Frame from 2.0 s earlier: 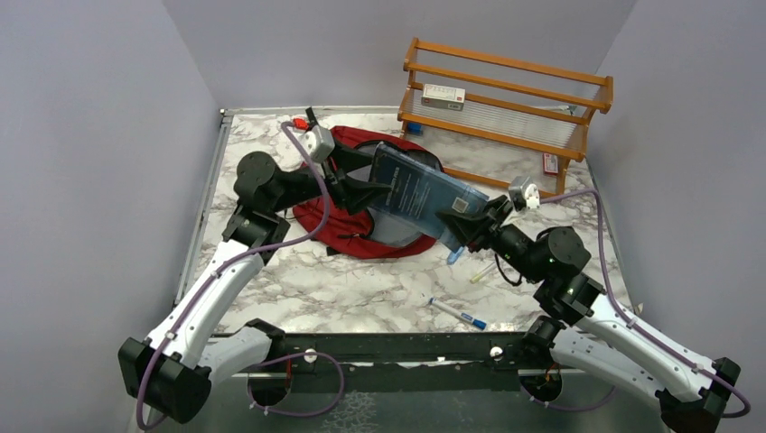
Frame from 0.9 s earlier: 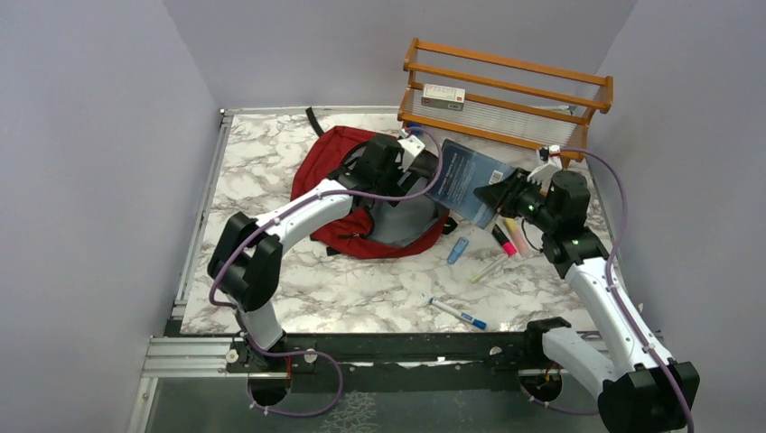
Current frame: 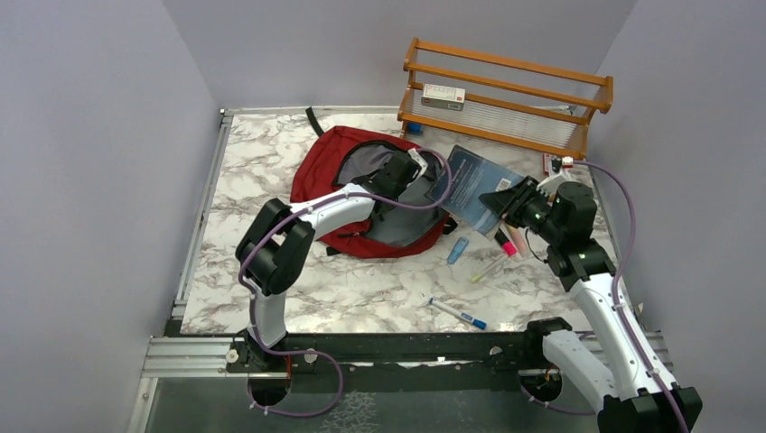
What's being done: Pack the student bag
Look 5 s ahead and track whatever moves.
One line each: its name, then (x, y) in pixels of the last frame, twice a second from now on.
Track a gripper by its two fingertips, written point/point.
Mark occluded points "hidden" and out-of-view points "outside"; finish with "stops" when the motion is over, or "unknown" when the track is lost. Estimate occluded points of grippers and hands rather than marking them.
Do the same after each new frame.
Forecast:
blue book: (479, 190) (436, 205) (405, 193) (383, 185) hidden hidden hidden (361, 177) hidden hidden hidden
robot's left gripper: (374, 189)/(374, 190) (370, 166)/(370, 166) (362, 161)/(362, 161) (368, 163)/(368, 163) (367, 162)/(367, 162) (362, 159)/(362, 159) (360, 159)/(360, 159) (365, 162)/(365, 162) (378, 171)/(392, 180) (343, 152)/(367, 159) (344, 167)/(356, 169)
robot's right gripper: (483, 196)/(486, 198) (447, 204)/(449, 207) (414, 191)/(416, 194) (382, 174)/(384, 177) (352, 163)/(355, 166) (349, 165)/(354, 170) (361, 168)/(374, 177) (393, 173)/(411, 179) (431, 195)/(451, 199) (437, 204)/(458, 208) (438, 206)/(459, 210)

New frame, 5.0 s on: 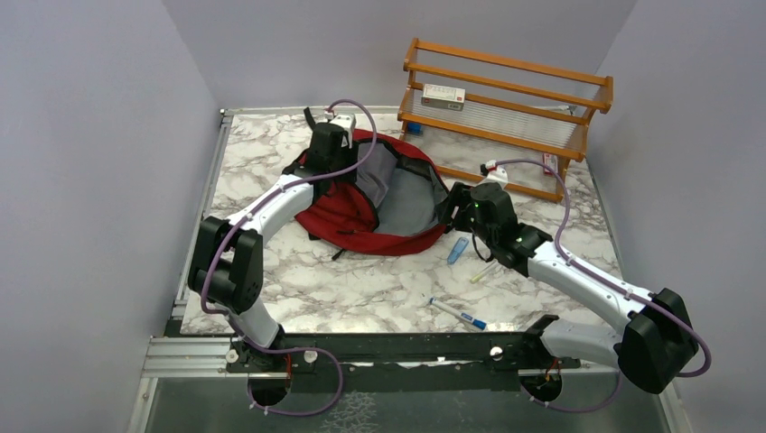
red backpack: (369, 191) (369, 191) (368, 191) (369, 191) (369, 191) (369, 191) (359, 196) (347, 203) stops
robot's left gripper: (343, 167)/(356, 169) (378, 168)/(378, 168) (419, 196)/(428, 207) (366, 182)/(387, 188) (324, 233)/(342, 222) (329, 237)/(340, 227) (307, 229)/(308, 229) (280, 217)/(288, 211) (301, 217)/(312, 211) (307, 230)/(318, 224) (298, 234)/(314, 225)
robot's right gripper: (438, 206)/(459, 210) (442, 204)/(463, 208) (460, 198)/(480, 205) (453, 206)/(476, 212) (449, 207)/(471, 212) (446, 211)/(467, 216) (443, 213)/(464, 218) (426, 214)/(443, 215) (378, 214)/(390, 212) (396, 230)/(409, 228) (402, 226)/(419, 224)

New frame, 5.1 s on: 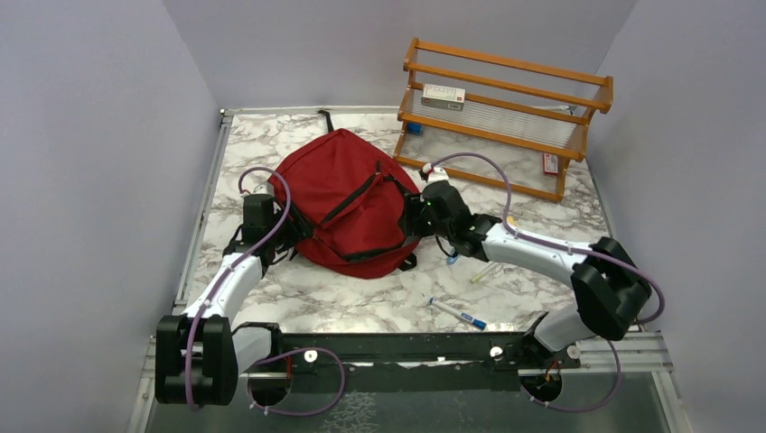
robot's left gripper: (299, 235)/(314, 226) (302, 234)/(312, 227) (302, 233)/(309, 228) (304, 228)/(304, 228) (306, 215)/(306, 215) (306, 225)/(309, 222) (304, 232)/(308, 228) (306, 231)/(308, 230) (304, 222)/(304, 222) (313, 216)/(313, 216) (326, 204)/(326, 204)
robot's right gripper: (398, 222)/(415, 219) (396, 213)/(413, 210) (397, 212)/(413, 210) (400, 214)/(416, 212) (394, 219)/(408, 214) (392, 220)/(407, 215) (393, 218)/(408, 214) (394, 218)/(408, 214) (394, 219)/(409, 215) (382, 226)/(395, 218) (351, 236)/(359, 221)

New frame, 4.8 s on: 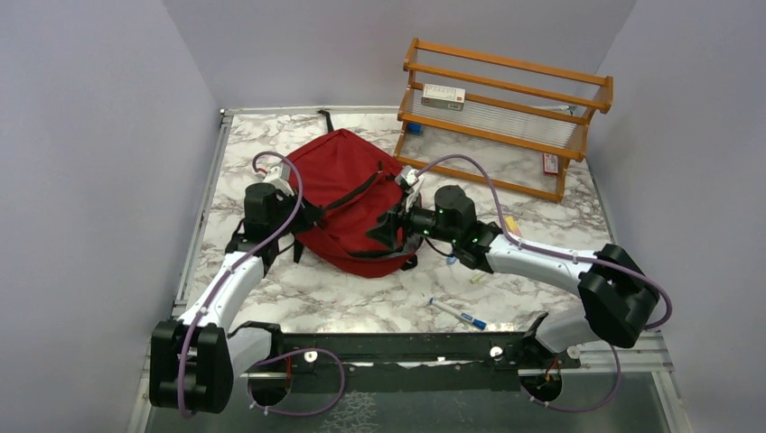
robot's left gripper: (325, 210)/(325, 210) (325, 205)/(325, 205) (325, 201)/(325, 201) (326, 201)/(326, 201) (324, 200)/(324, 200) (313, 200)/(329, 199) (302, 220)/(320, 212) (307, 232)/(324, 223) (308, 231)/(324, 222) (302, 229)/(319, 219) (302, 206)/(322, 205)
robot's right gripper: (365, 233)/(374, 220) (333, 232)/(341, 217) (318, 221)/(327, 208) (315, 215)/(322, 206) (314, 207)/(317, 204) (321, 207)/(321, 207) (331, 209)/(331, 209) (328, 213)/(330, 212) (329, 210)/(330, 210) (328, 209)/(328, 209) (343, 221)/(343, 221)

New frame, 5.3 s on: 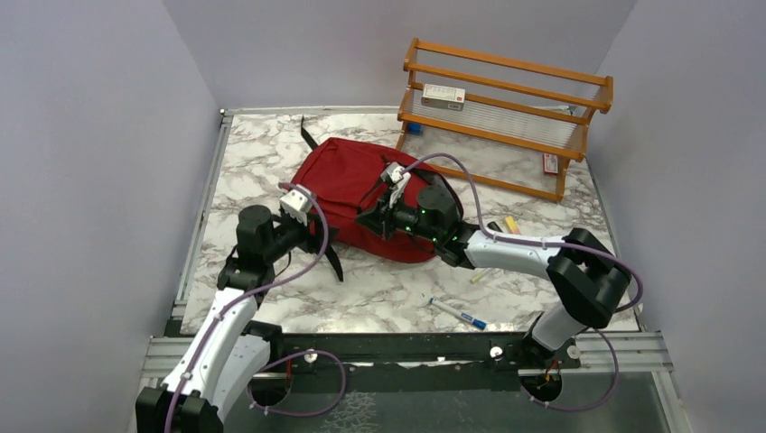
red backpack: (373, 200) (376, 202) (376, 203) (376, 204) (378, 206) (379, 207) (379, 207) (377, 206) (372, 205) (366, 207) (356, 214)
robot's left gripper: (320, 215)/(339, 227) (350, 229)/(357, 247) (362, 234)/(366, 252) (363, 227)/(367, 244) (369, 238)/(371, 247) (372, 243)/(372, 243) (371, 243)/(371, 243) (363, 242)/(363, 242) (354, 237)/(354, 237) (338, 224)/(344, 236) (366, 231)/(372, 258)
robot's right gripper: (355, 219)/(355, 219) (361, 233)/(361, 233) (362, 233)/(362, 233) (363, 237)/(363, 237) (366, 238)/(366, 238) (370, 235)/(370, 235) (394, 224)/(394, 224) (417, 213)/(417, 213) (441, 204)/(441, 204) (421, 213)/(421, 213) (398, 242)/(398, 242)

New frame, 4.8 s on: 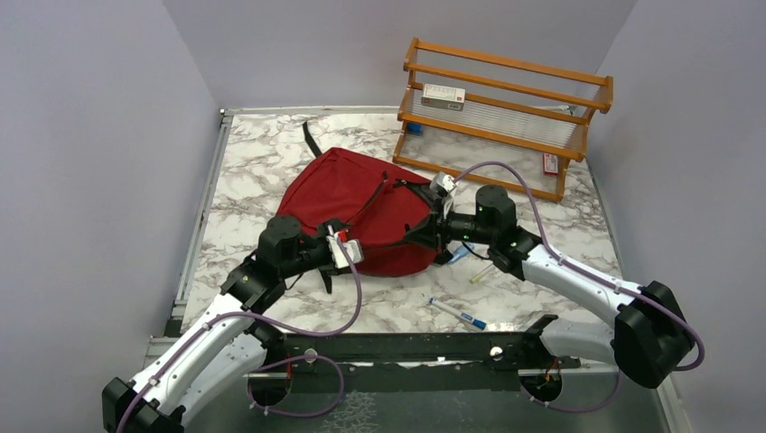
red backpack: (360, 212) (351, 216) (351, 216) (350, 216) (349, 216) (345, 218) (339, 220) (335, 225) stops
robot's left gripper: (355, 228)/(362, 252) (374, 238)/(377, 265) (379, 263)/(380, 268) (379, 263)/(379, 263) (366, 253)/(366, 253) (341, 238)/(342, 239) (363, 239)/(368, 262) (373, 253)/(375, 276) (373, 270)/(373, 270) (369, 269)/(369, 269) (364, 274)/(364, 274)
robot's right gripper: (404, 236)/(404, 236) (386, 255)/(386, 255) (386, 254)/(386, 254) (403, 253)/(403, 253) (418, 238)/(418, 238) (420, 231)/(420, 231) (402, 244)/(402, 244) (380, 262)/(380, 262) (376, 258)/(376, 258) (390, 244)/(390, 244) (407, 227)/(407, 227)

